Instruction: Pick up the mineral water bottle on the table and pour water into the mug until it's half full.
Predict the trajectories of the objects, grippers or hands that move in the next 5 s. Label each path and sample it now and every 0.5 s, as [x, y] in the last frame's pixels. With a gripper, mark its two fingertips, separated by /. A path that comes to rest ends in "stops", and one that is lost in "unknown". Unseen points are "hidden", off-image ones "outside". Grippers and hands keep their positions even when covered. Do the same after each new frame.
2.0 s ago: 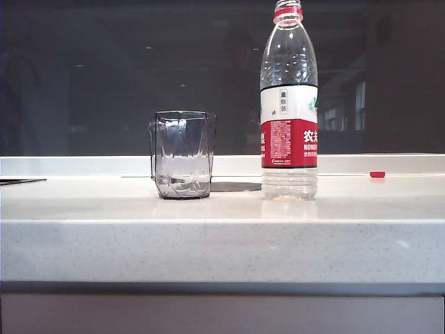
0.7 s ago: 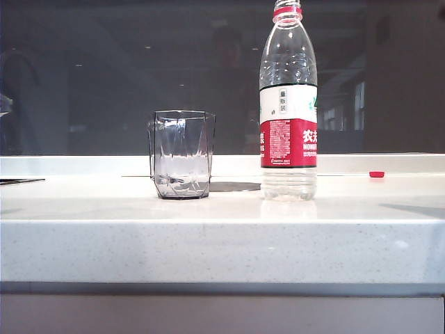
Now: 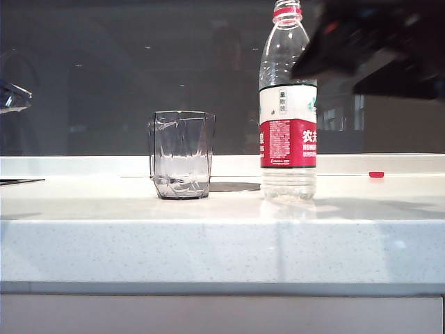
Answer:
clear water bottle with red and white label: [289, 104] [289, 104] [289, 104] [289, 104] [290, 103] [305, 85] [278, 87] [282, 92] [285, 98] [286, 96] [289, 90]
robot's left gripper: [10, 95]/[10, 95] [10, 95]/[10, 95] [10, 96]/[10, 96] [10, 96]/[10, 96] [10, 96]/[10, 96] [9, 96]/[9, 96] outside stops
robot's right gripper: [295, 72]/[358, 87] [267, 129]/[329, 137] [257, 135]/[314, 143] [262, 126]/[301, 132] [269, 127]/[297, 130] [292, 106]/[320, 92] [277, 111]/[295, 88] [284, 116]/[295, 89] [291, 117]/[297, 88] [295, 117]/[298, 88] [296, 103]/[299, 74]

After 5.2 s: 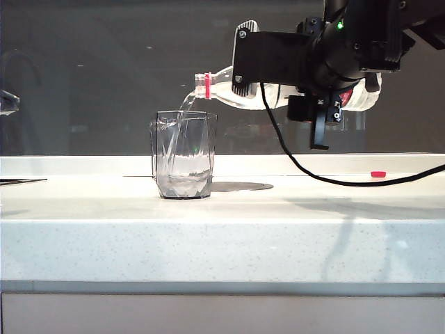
clear water bottle with red and white label: [290, 88] [296, 89] [296, 90] [296, 90] [296, 90] [294, 87] [288, 78] [279, 47] [305, 62] [330, 100] [333, 106]
robot's right gripper: [299, 104]/[303, 74] [304, 104]/[307, 75] [305, 104]/[306, 75] [305, 103]/[306, 74] [304, 103]/[306, 74] [303, 103]/[305, 74] [301, 101]/[307, 74] [282, 70]/[300, 55] [290, 73]/[312, 70] [320, 127]/[344, 130] [305, 127]/[339, 132]

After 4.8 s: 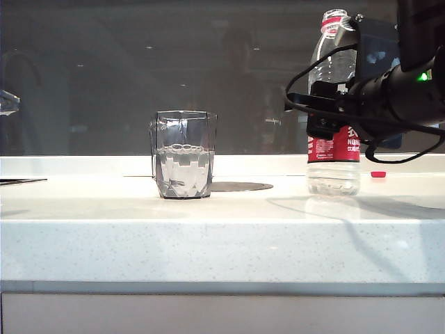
clear water bottle with red and white label: [334, 106] [331, 106] [328, 106] [325, 105] [322, 105] stops
robot's right gripper: [311, 126]/[339, 130] [290, 134]/[345, 142] [304, 99]/[362, 112] [286, 104]/[353, 113] [298, 69]/[376, 76] outside outside outside outside outside outside

